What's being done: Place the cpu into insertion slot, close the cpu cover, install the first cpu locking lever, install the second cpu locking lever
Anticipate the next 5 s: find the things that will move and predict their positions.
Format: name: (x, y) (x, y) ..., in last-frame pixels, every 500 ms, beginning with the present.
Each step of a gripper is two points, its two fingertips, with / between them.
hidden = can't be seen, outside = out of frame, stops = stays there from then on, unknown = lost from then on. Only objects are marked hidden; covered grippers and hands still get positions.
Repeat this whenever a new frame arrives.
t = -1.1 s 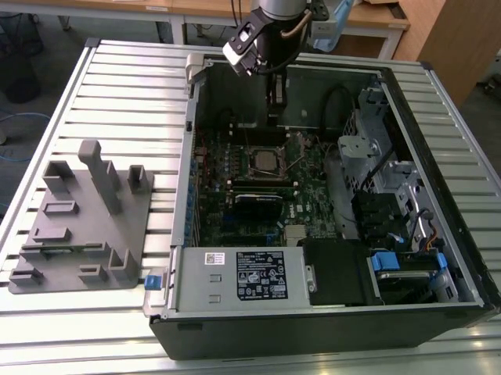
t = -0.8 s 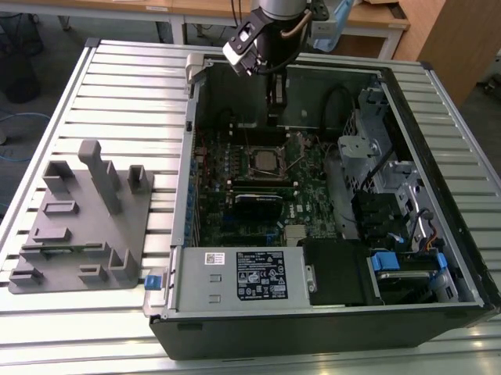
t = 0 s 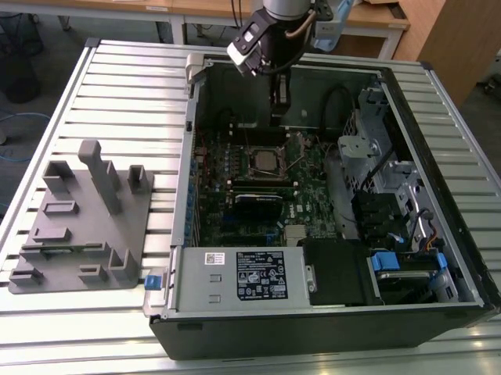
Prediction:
black robot gripper: (275, 126)/(275, 123) (276, 126)/(276, 123) (276, 126)/(276, 123) (277, 126)/(277, 123) (278, 126)/(278, 123) (278, 126)/(278, 123) (279, 126)/(279, 123) (280, 126)/(280, 123) (283, 126)/(283, 123) (285, 126)/(285, 123) (288, 127)/(288, 124)

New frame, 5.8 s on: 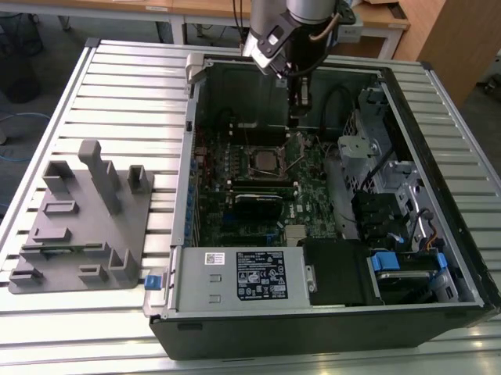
black robot gripper: (293, 127)/(293, 124) (296, 127)/(296, 124) (299, 127)/(299, 124) (301, 128)/(301, 125) (301, 128)/(301, 125) (302, 128)/(302, 125) (302, 128)/(302, 125) (303, 128)/(303, 125) (306, 128)/(306, 125) stops

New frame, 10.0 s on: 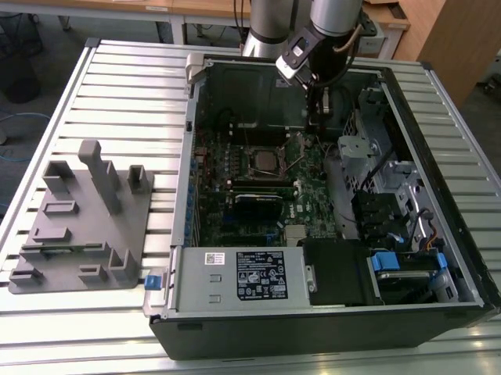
black robot gripper: (311, 134)/(311, 130) (313, 135)/(313, 132) (315, 137)/(315, 134) (315, 140)/(315, 137) (313, 143)/(313, 140) stops

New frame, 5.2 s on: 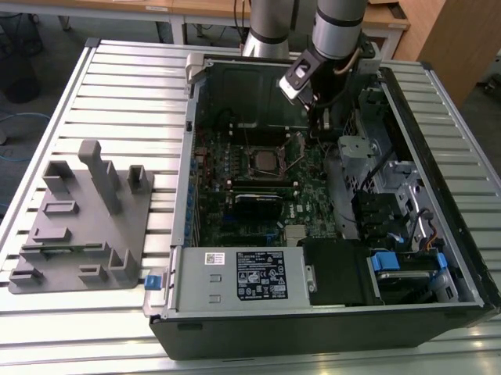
metal CPU socket cover: (294, 152) (294, 152) (292, 152) (290, 151) (284, 151) (275, 155) (267, 161) stops
black robot gripper: (312, 145)/(312, 142) (311, 146)/(311, 143) (307, 146)/(307, 143) (301, 146)/(301, 143) (292, 146)/(292, 143) (285, 145)/(285, 142) stops

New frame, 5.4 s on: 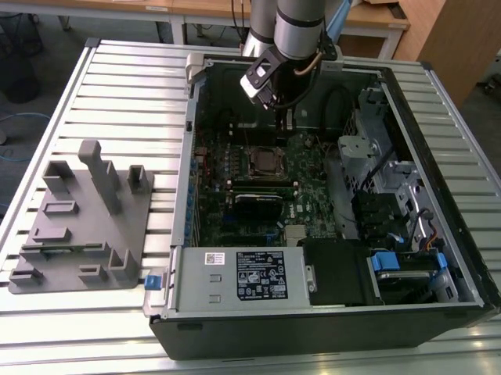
black robot gripper: (281, 145)/(281, 142) (281, 145)/(281, 142) (280, 145)/(280, 142) (280, 145)/(280, 142) (276, 145)/(276, 142) (274, 146)/(274, 143) (272, 148)/(272, 145) (270, 150)/(270, 146) stops

